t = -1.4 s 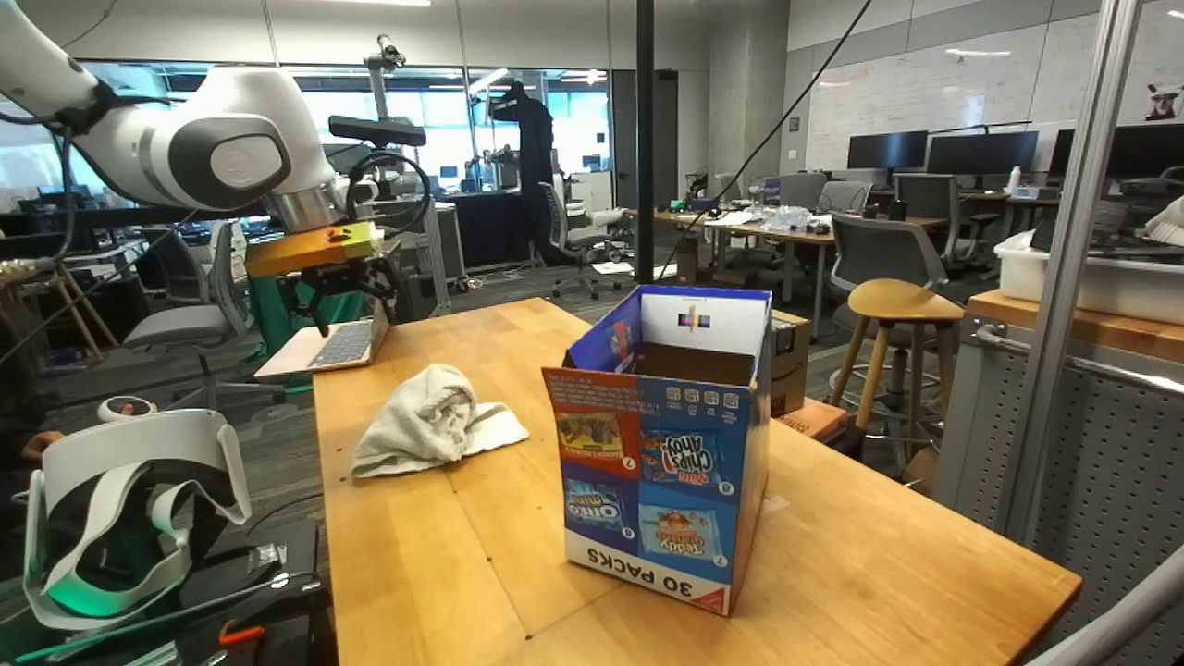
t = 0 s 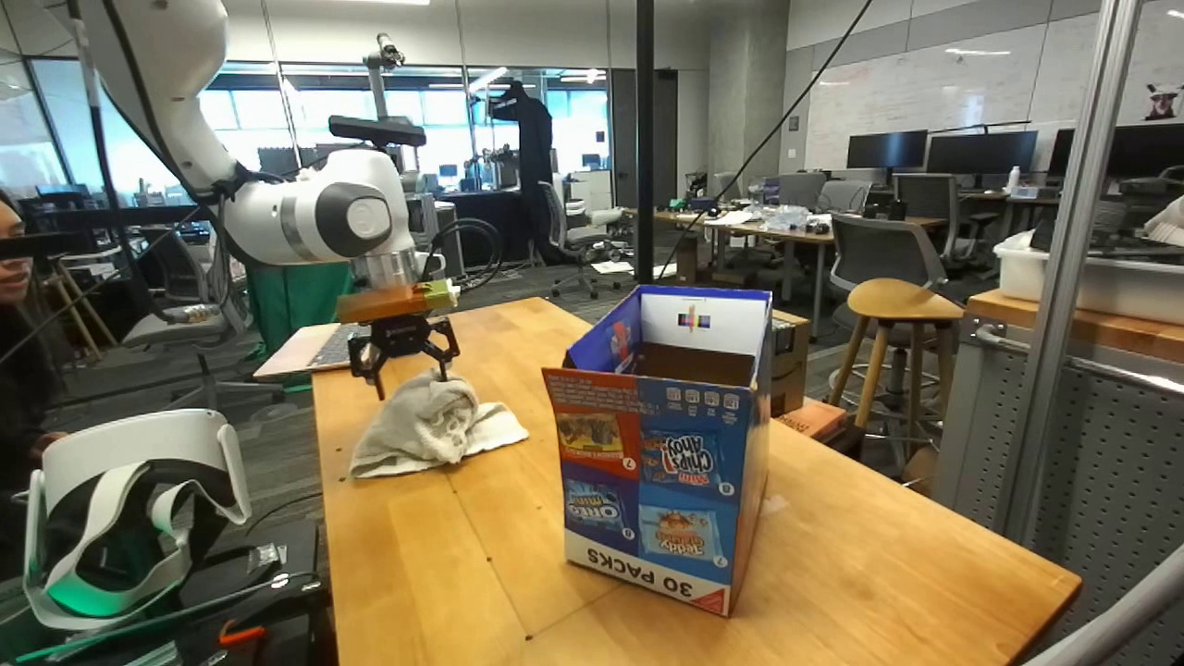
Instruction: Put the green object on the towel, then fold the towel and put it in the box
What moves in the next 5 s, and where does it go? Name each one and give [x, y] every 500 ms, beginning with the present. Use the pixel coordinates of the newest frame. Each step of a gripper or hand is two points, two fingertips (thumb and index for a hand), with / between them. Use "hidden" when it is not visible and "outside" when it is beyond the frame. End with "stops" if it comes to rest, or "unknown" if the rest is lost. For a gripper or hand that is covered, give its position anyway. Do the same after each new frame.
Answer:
white towel: [433, 424] [431, 429] [430, 432] [430, 425] [430, 413] [431, 402] [428, 347] [425, 281] [447, 173] [535, 83] [635, 152]
human hand: [46, 435]/[61, 440] [46, 435]/[61, 440] [48, 435]/[62, 440] [49, 416]/[70, 423] [50, 390]/[79, 399] [51, 364]/[89, 375] [59, 326]/[96, 330] [67, 284]/[103, 281] [124, 239]/[147, 243] [185, 262]/[212, 261] [163, 336]/[199, 334]
gripper: [443, 383]/[386, 396] [442, 394]/[384, 406] [441, 411]/[386, 419] [445, 415]/[398, 421] [462, 409]/[414, 412] [475, 371]/[425, 367] [473, 317]/[417, 312] [471, 236]/[412, 232] [495, 108]/[431, 111] outside [719, 31]/[652, 75]

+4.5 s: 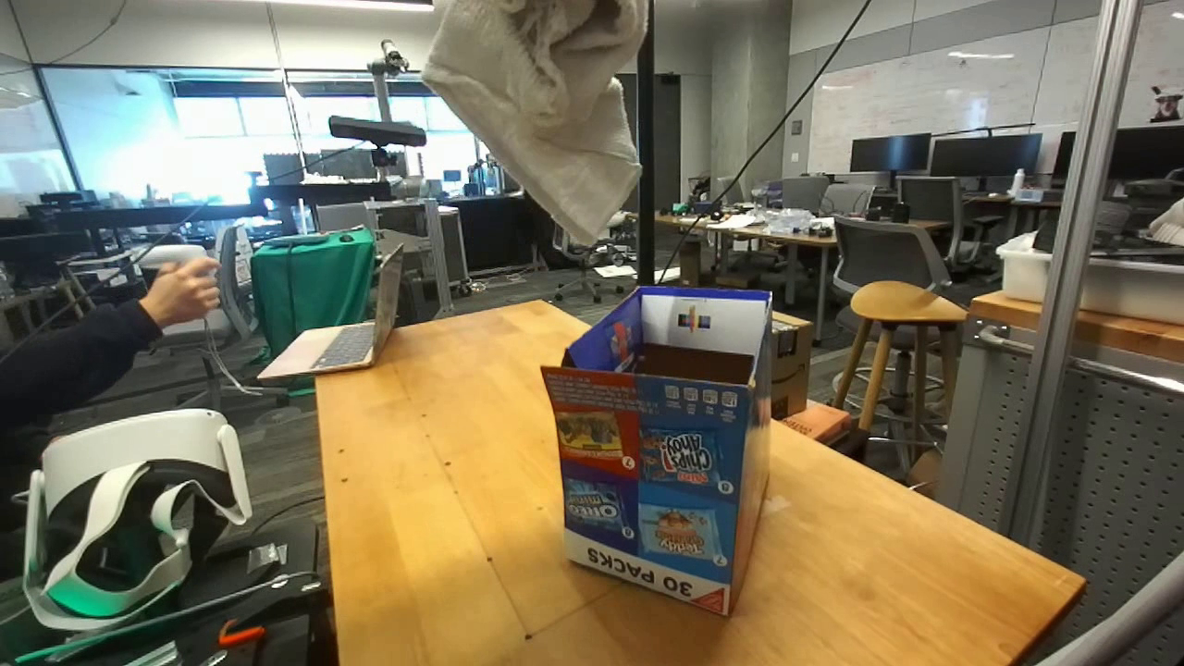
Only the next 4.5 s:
white towel: [542, 78] [642, 157] [680, 250] [669, 355] [657, 440] [636, 420] [609, 407] hidden hidden hidden
blue cardboard snack box: [664, 446] [664, 446] [664, 446] [665, 454] [666, 477] [647, 474] [618, 451] [597, 440] [583, 433] [583, 433]
human hand: [189, 265]/[216, 263] [161, 342]/[198, 340] [90, 395]/[135, 403] outside [9, 418]/[39, 433] [57, 397]/[102, 402] outside outside [30, 436]/[63, 427] [11, 357]/[41, 361]
gripper: outside [724, 43]/[657, 85] [730, 189]/[666, 212] [722, 320]/[654, 328] [708, 437]/[636, 428] [677, 386]/[614, 381] [641, 343]/[586, 348] [629, 403]/[576, 405] [644, 415]/[582, 415] [663, 359]/[593, 363]

